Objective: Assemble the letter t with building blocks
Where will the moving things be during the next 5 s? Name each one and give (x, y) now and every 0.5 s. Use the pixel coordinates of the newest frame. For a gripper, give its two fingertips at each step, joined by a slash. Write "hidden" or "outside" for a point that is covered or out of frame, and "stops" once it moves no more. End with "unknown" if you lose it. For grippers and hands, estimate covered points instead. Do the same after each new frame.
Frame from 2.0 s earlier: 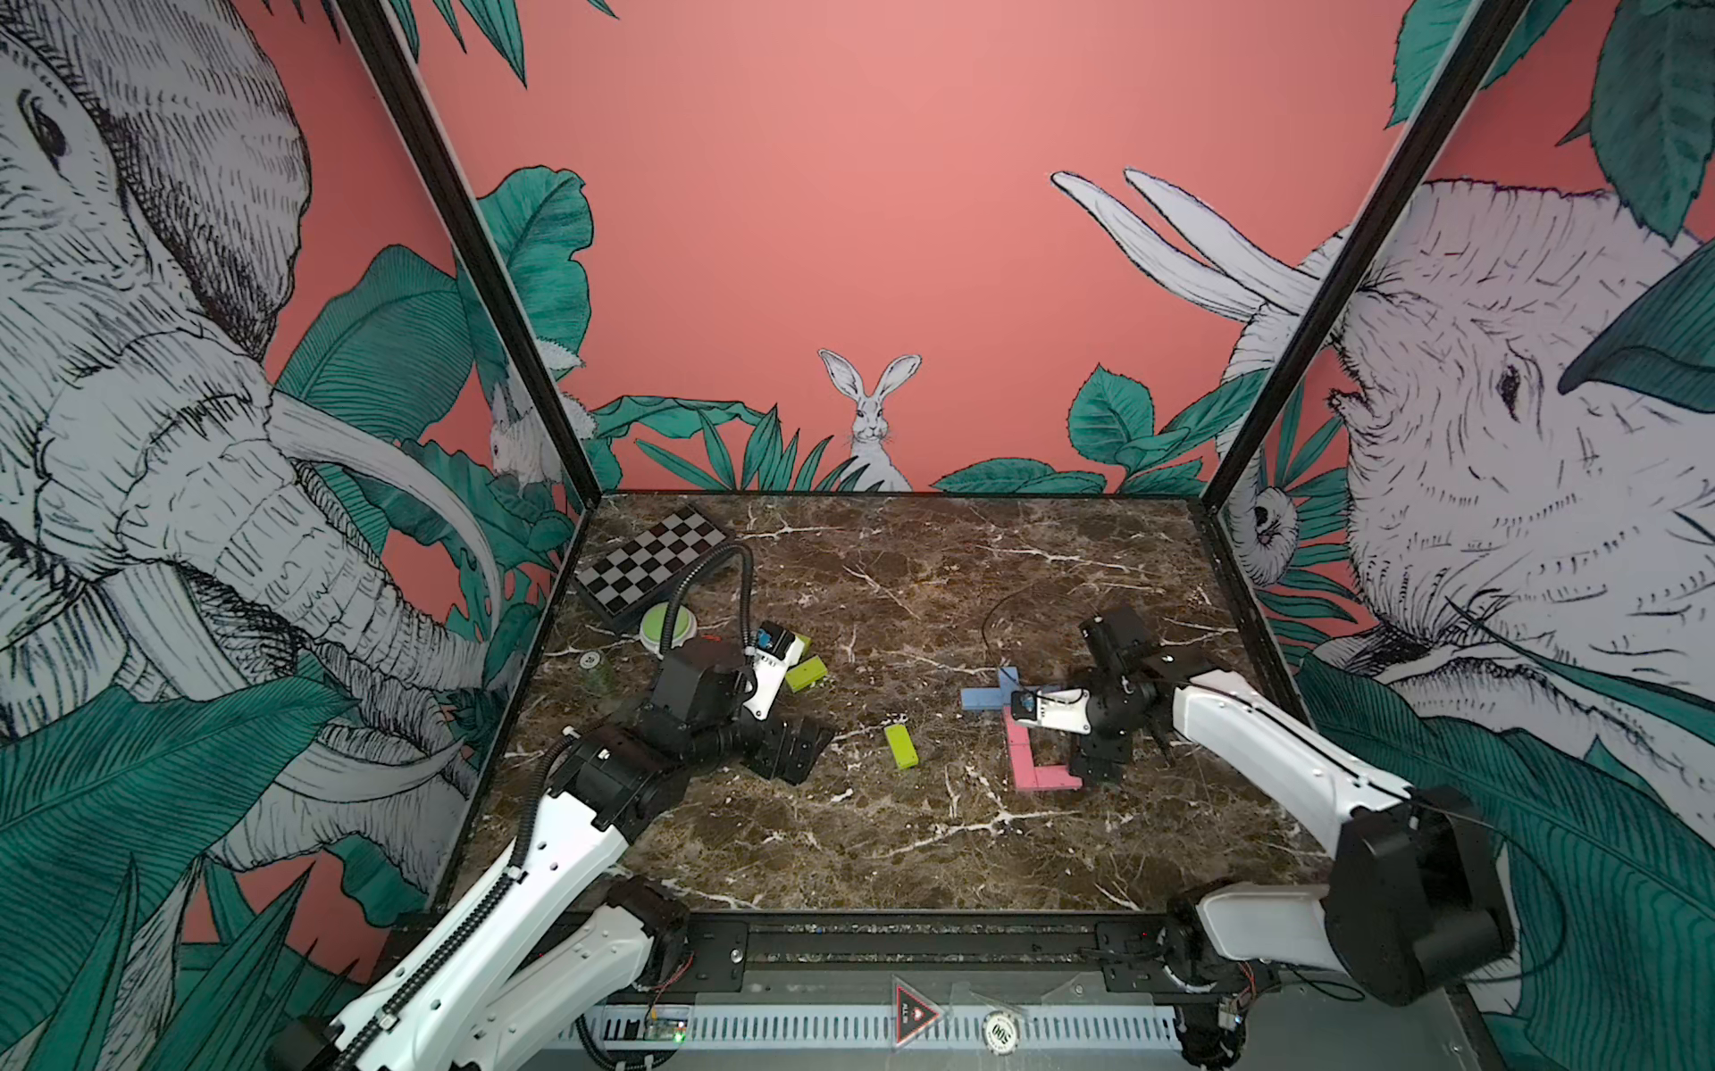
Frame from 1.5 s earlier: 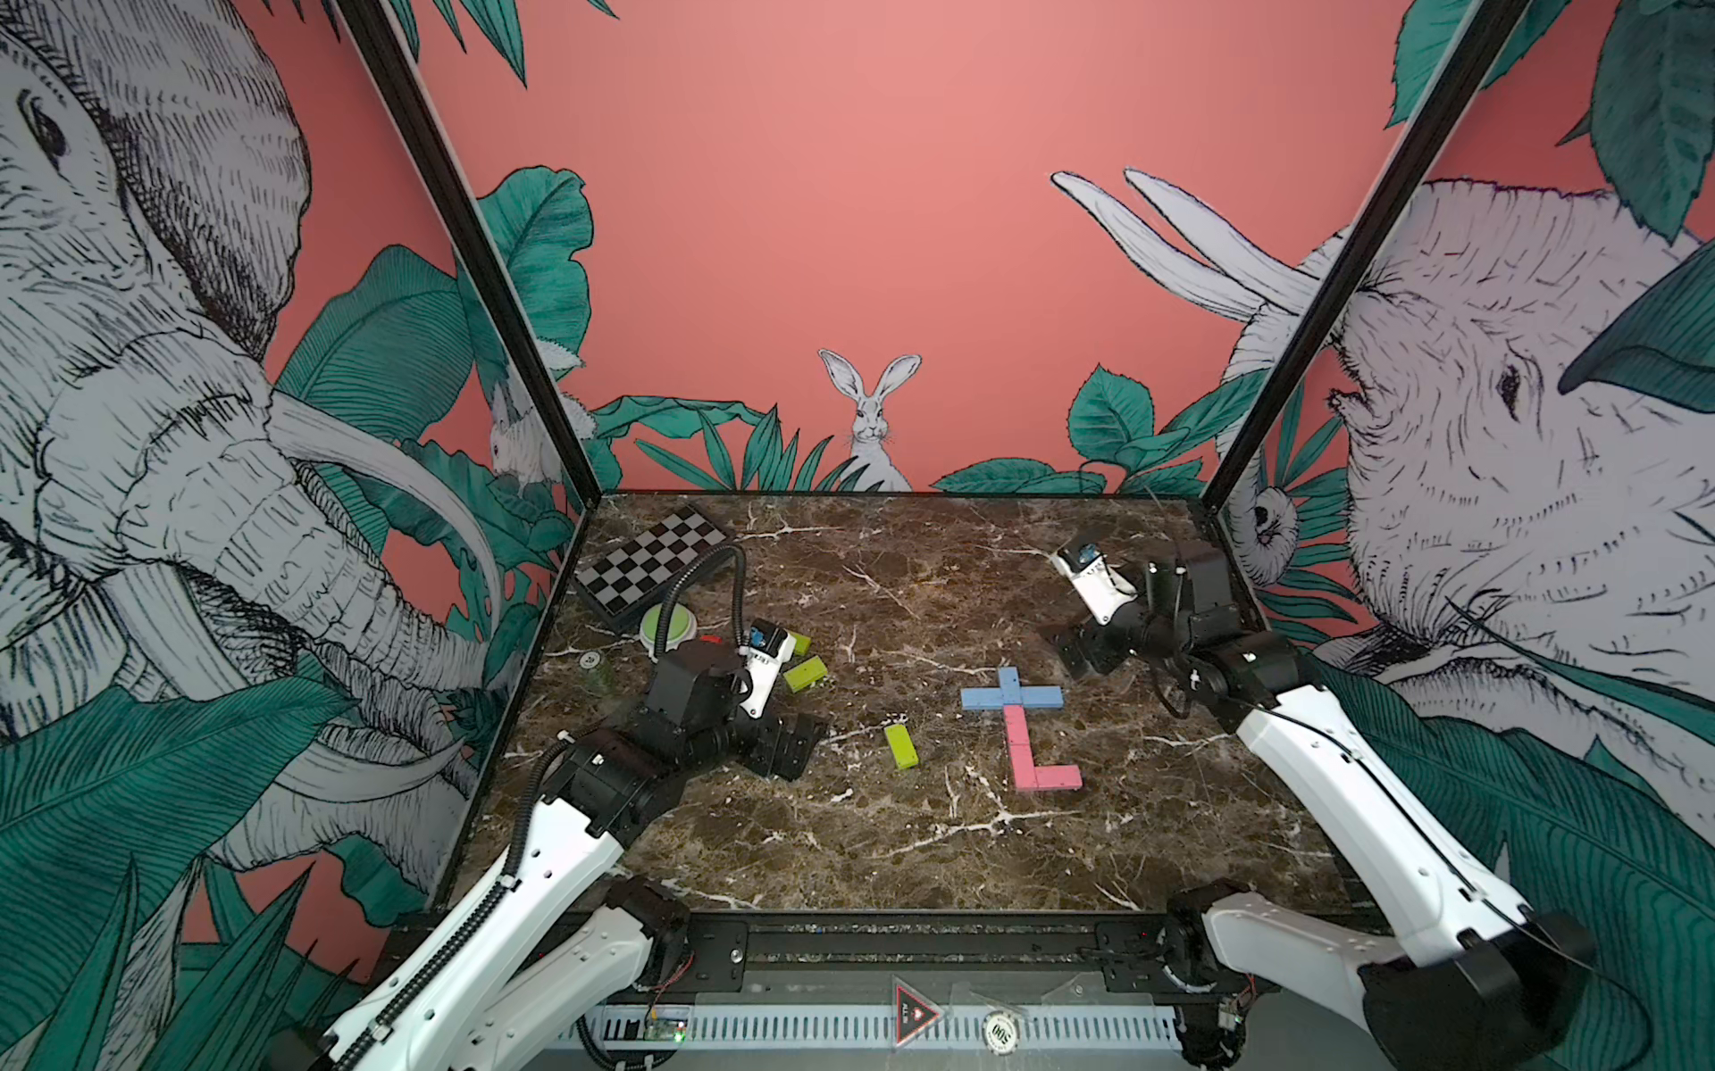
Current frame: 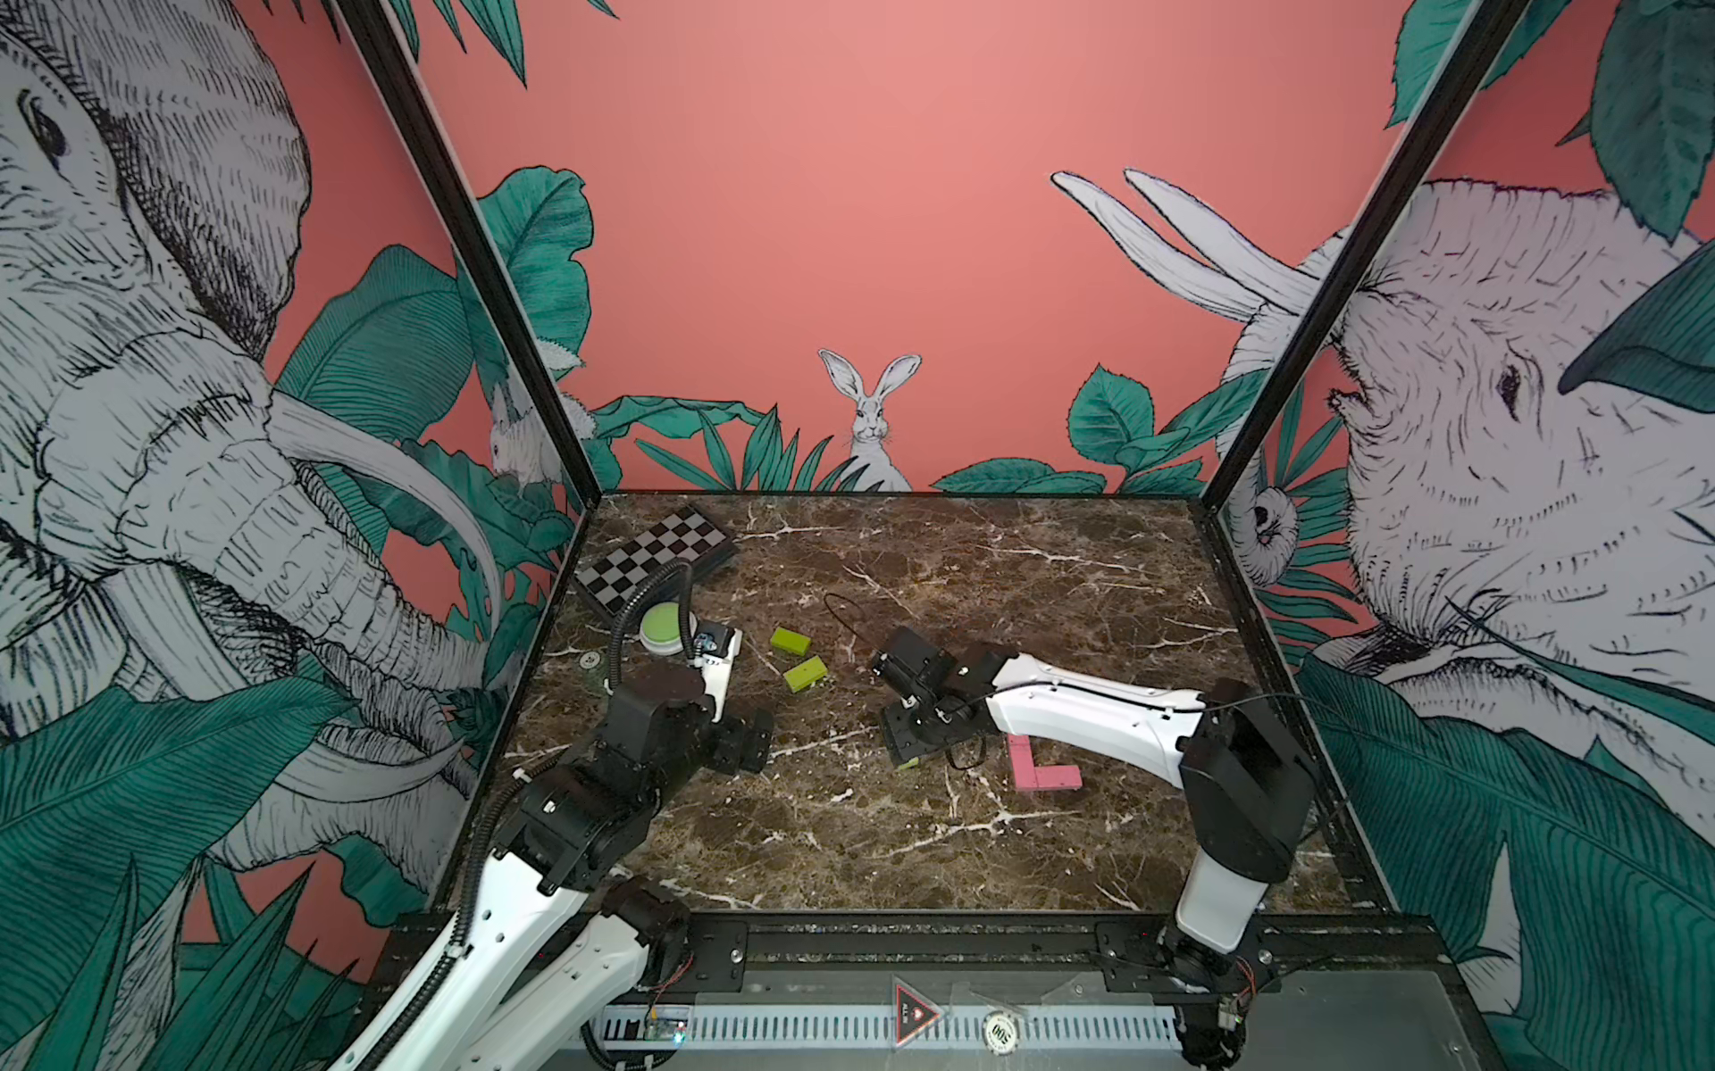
lime green block 1: (900, 744) hidden hidden hidden hidden hidden hidden hidden hidden (857, 693) hidden
robot's right gripper: (889, 744)/(931, 731) (887, 748)/(921, 739) (888, 750)/(914, 743) (892, 752)/(909, 747) (874, 726)/(889, 723) (860, 699)/(875, 698) (851, 688)/(865, 688) (849, 686)/(863, 686) (847, 689)/(866, 689) stops

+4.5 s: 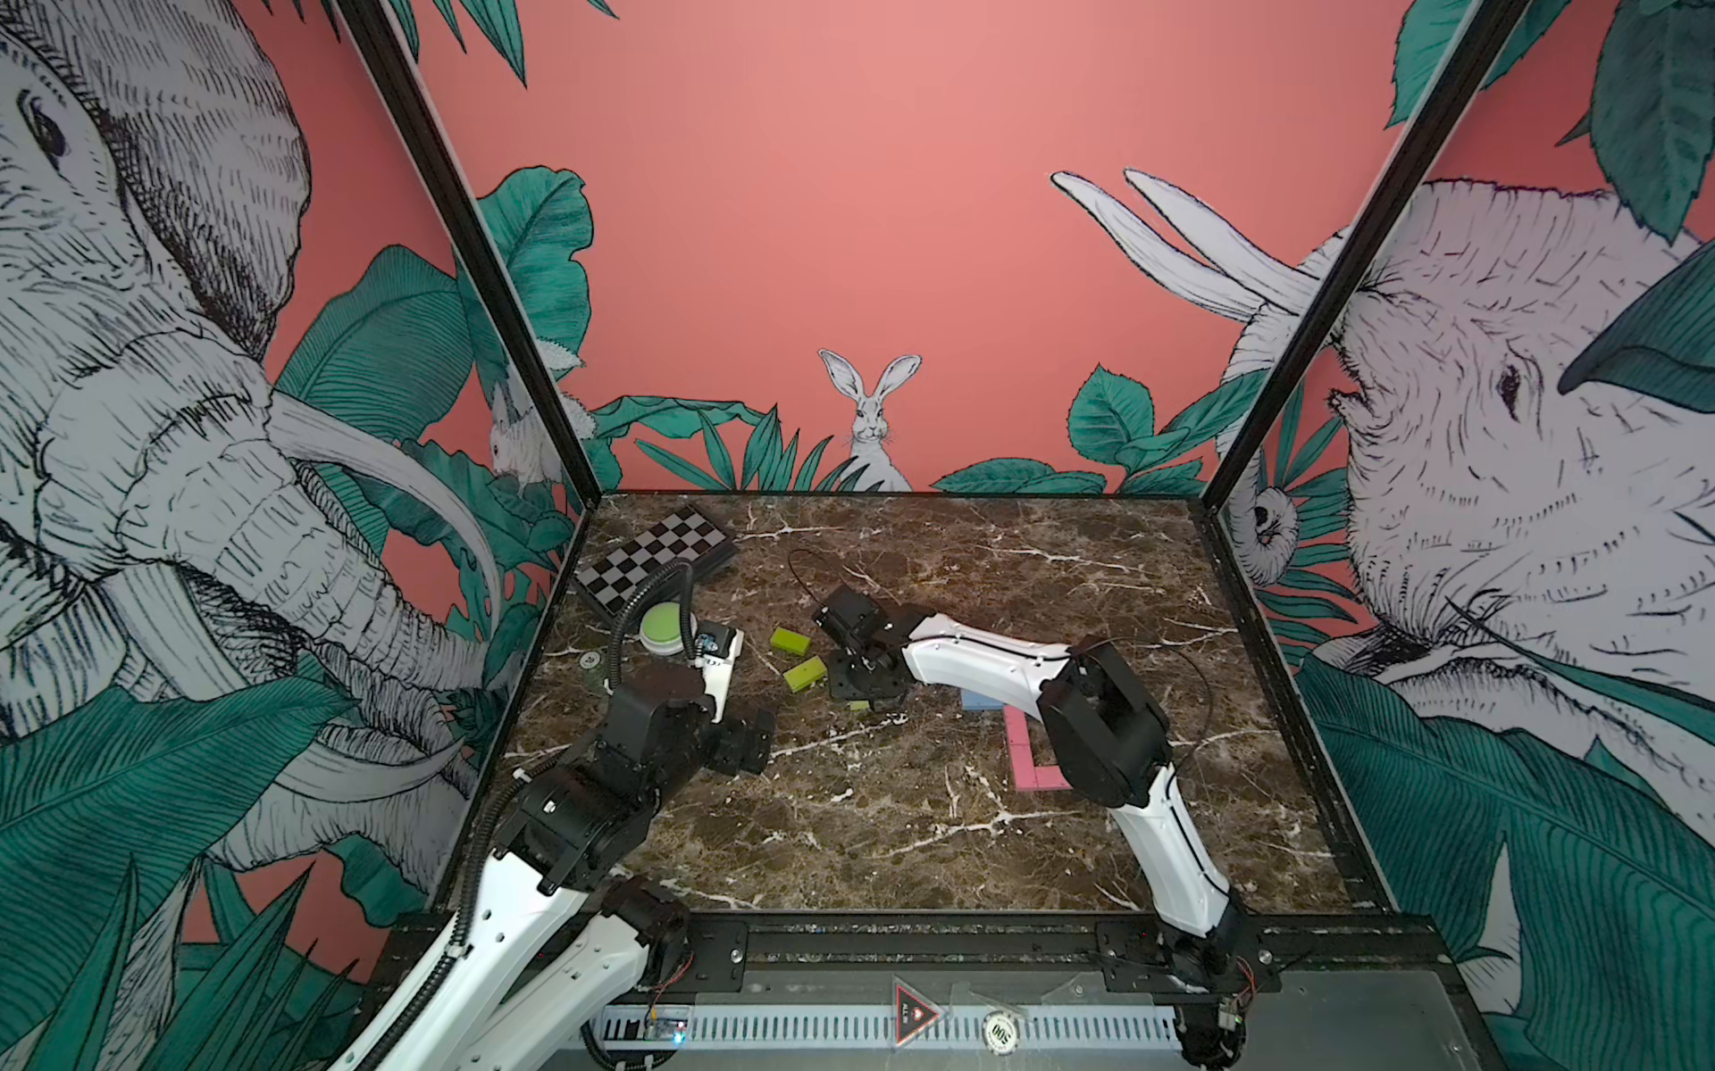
robot's left gripper: (705, 682)/(777, 704) (705, 682)/(777, 704) (705, 682)/(777, 704) (706, 682)/(778, 704) (706, 682)/(778, 704) (706, 682)/(778, 705) (707, 682)/(779, 705) (698, 667)/(773, 684) (737, 656)/(807, 670) (748, 674)/(799, 669) (770, 649)/(809, 641)
robot's right gripper: (838, 687)/(867, 688) (835, 690)/(862, 692) (843, 699)/(870, 702) (838, 698)/(864, 702) (837, 703)/(863, 707) (834, 703)/(860, 707) (834, 703)/(860, 707) (861, 680)/(904, 679) (963, 652)/(1023, 631) (955, 692)/(1008, 667) (948, 703)/(997, 678)

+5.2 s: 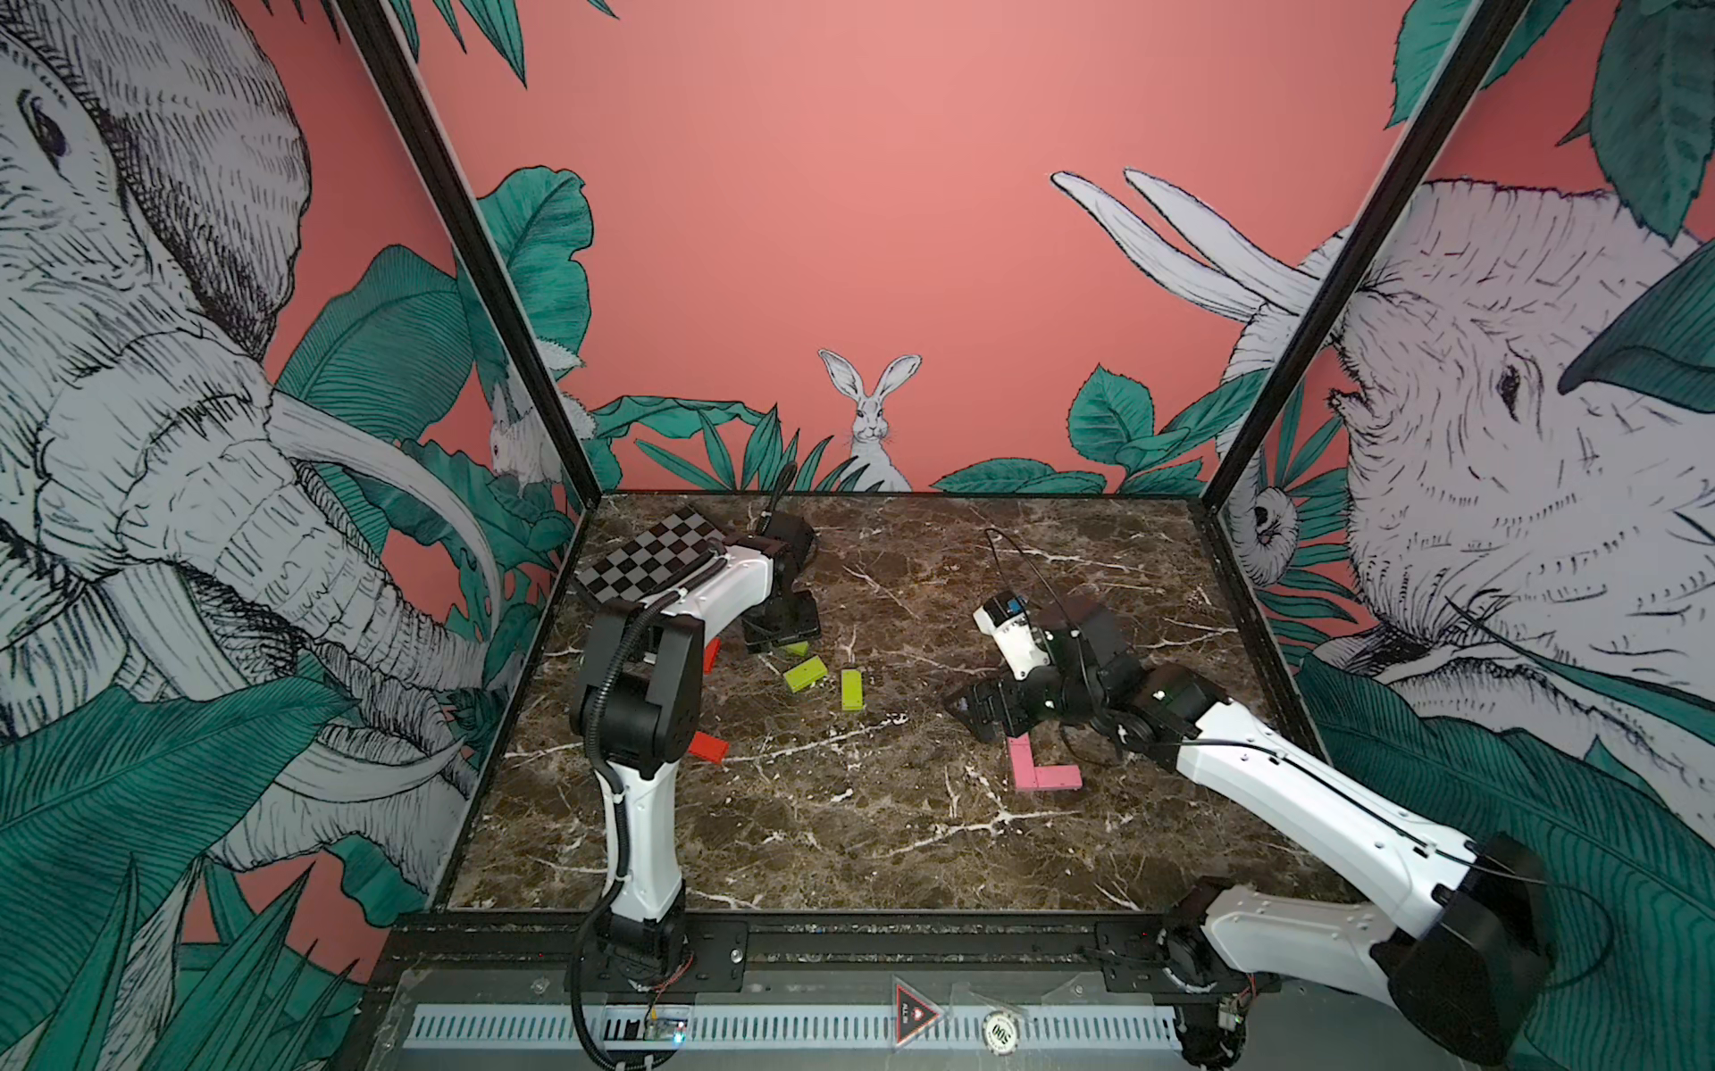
robot's left gripper: (771, 649)/(808, 640) (776, 645)/(811, 636) (781, 638)/(807, 634) (782, 628)/(798, 629) (794, 627)/(806, 639) (807, 680)/(812, 695) (808, 699)/(812, 714) (793, 680)/(797, 694) (794, 694)/(797, 709) (804, 698)/(805, 713) (814, 695)/(814, 710)

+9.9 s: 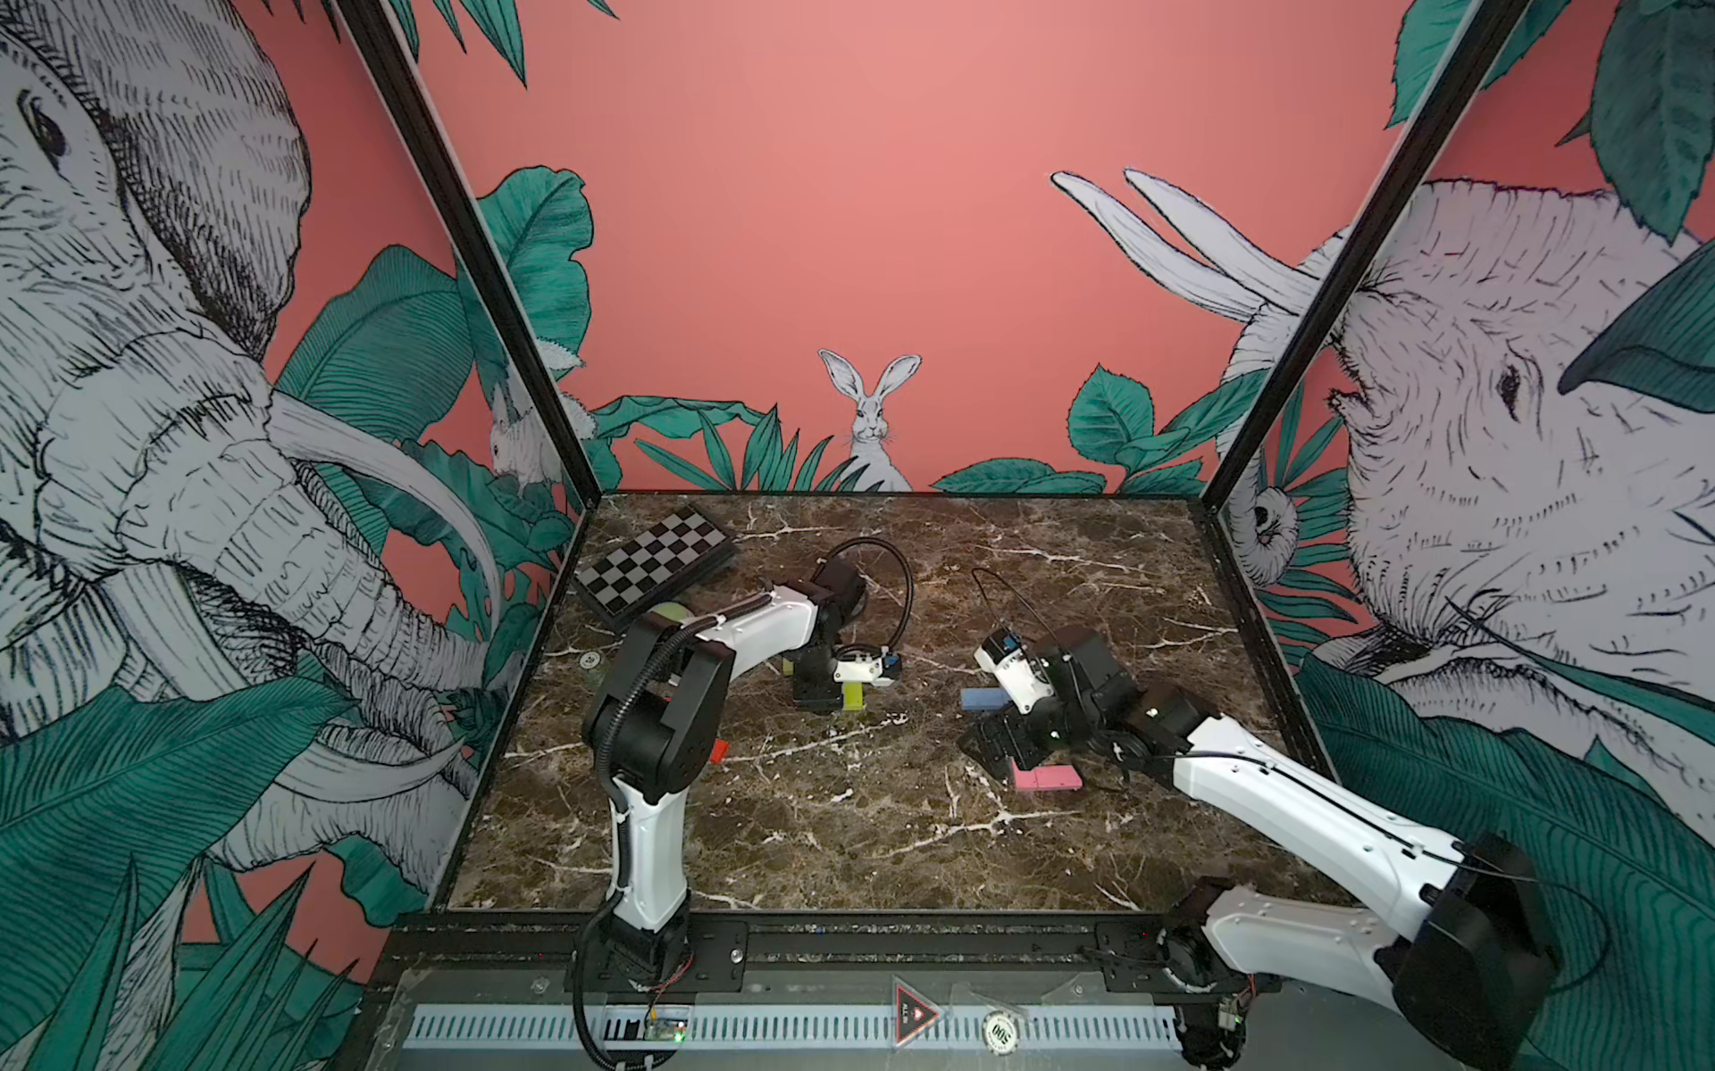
robot's left gripper: (826, 681)/(826, 714) (817, 679)/(818, 737) (780, 620)/(798, 673) (793, 619)/(807, 661) (802, 634)/(814, 672) (807, 636)/(818, 671) (811, 644)/(819, 672) (814, 652)/(819, 670) (816, 643)/(821, 658) (856, 630)/(860, 648) (900, 668)/(901, 686)

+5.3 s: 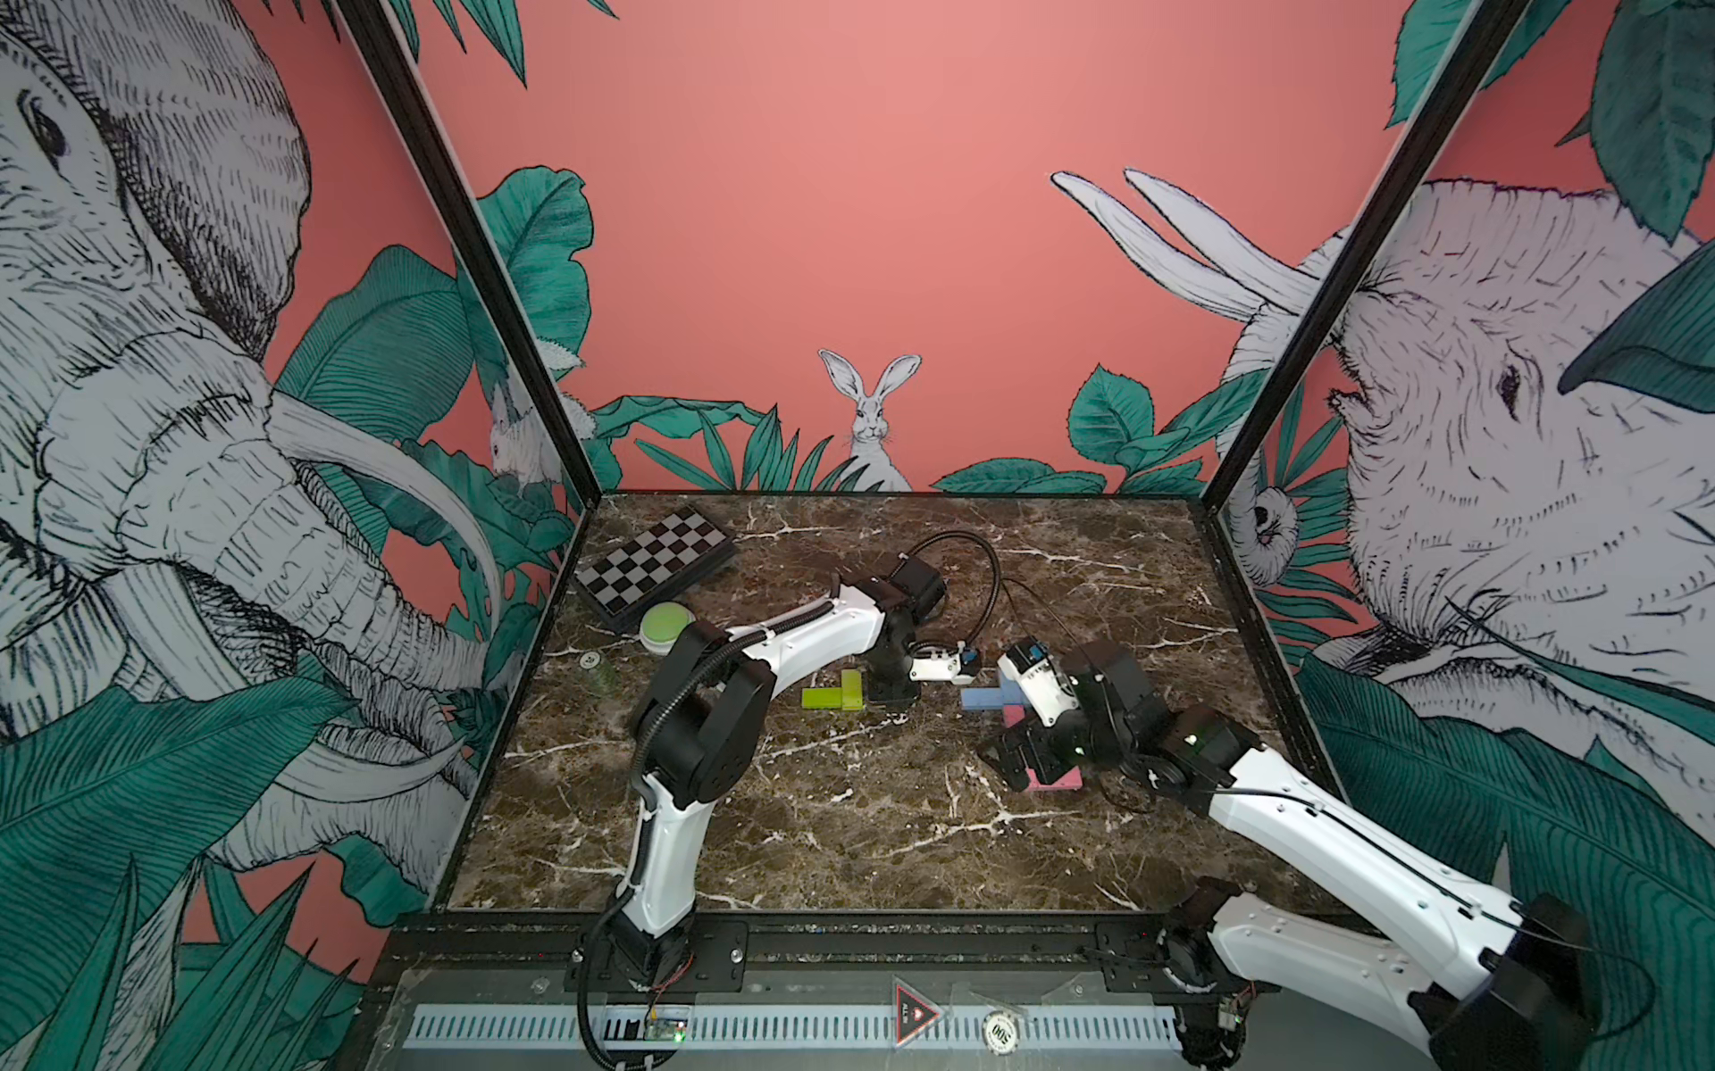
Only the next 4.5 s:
robot's left gripper: (905, 687)/(905, 704) (901, 696)/(901, 713) (899, 696)/(900, 712) (895, 692)/(895, 709) (892, 690)/(893, 708) (891, 687)/(892, 708) (890, 677)/(893, 714) (897, 647)/(907, 696) (882, 562)/(910, 616) (896, 603)/(919, 657)

